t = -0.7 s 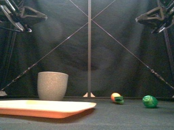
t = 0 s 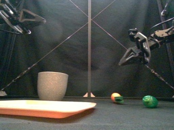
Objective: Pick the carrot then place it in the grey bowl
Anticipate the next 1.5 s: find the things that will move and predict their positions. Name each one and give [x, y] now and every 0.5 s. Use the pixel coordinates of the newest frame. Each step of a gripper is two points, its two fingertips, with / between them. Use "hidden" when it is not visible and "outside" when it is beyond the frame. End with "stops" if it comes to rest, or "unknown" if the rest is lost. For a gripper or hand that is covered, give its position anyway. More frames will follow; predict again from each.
orange toy carrot: [117, 98] [117, 98] [116, 98] [113, 98]
left gripper: [45, 21]/[45, 22] [45, 24]/[44, 25] [43, 27]/[43, 28] [43, 28]/[42, 29]
right gripper: [119, 64]/[120, 64] [115, 82]/[112, 79] [115, 93]/[108, 88] [117, 95]/[109, 89]

